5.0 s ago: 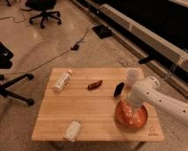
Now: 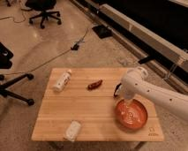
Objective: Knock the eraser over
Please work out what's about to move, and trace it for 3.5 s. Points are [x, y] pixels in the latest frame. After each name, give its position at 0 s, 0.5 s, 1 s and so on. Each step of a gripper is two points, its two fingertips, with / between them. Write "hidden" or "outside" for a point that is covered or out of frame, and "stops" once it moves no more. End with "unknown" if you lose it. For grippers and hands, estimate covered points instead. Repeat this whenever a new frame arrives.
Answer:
robot's right gripper: [125, 103]/[113, 91] [124, 102]/[111, 91] [122, 101]/[109, 90] [120, 100]/[107, 89] [119, 99]/[107, 89] [117, 95]/[104, 85] [116, 90]/[104, 81] [117, 87]/[105, 78]

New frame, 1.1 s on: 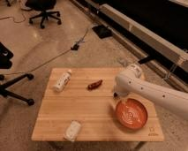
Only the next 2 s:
robot's right gripper: [121, 100]/[109, 90] [119, 100]/[107, 89] [119, 98]/[107, 88] [116, 94]/[104, 84] [116, 89]/[104, 80]

